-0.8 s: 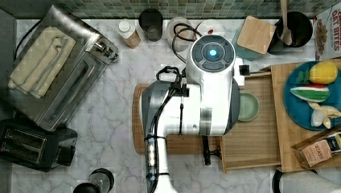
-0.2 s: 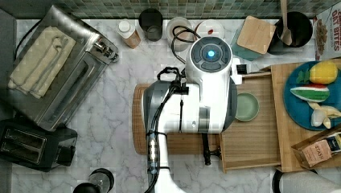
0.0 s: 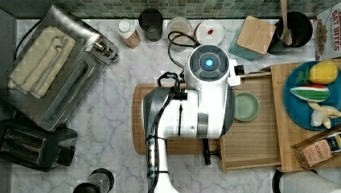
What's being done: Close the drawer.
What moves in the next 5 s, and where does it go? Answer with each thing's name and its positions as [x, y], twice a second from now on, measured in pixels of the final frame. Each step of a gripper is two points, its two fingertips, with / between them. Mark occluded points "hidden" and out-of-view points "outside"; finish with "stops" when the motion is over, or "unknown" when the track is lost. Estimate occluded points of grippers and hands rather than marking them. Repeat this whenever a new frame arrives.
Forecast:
wooden drawer with black handle: [245, 122] [245, 122] [245, 122] [245, 122] [245, 122] [245, 122] [245, 122] [251, 121] [265, 120] [285, 118] [299, 116]
small green bowl: [245, 107] [245, 107] [245, 107] [245, 107] [245, 107] [245, 107] [245, 107] [251, 106] [264, 104] hidden hidden
gripper: [200, 91]/[196, 88] [182, 104]/[177, 103] [174, 109]/[170, 109] [173, 109]/[168, 109] [173, 109]/[168, 110] [177, 119]/[173, 119] [186, 121]/[182, 121] [203, 121]/[199, 122] [217, 122]/[213, 123] [244, 118]/[241, 120] [255, 116]/[250, 117]

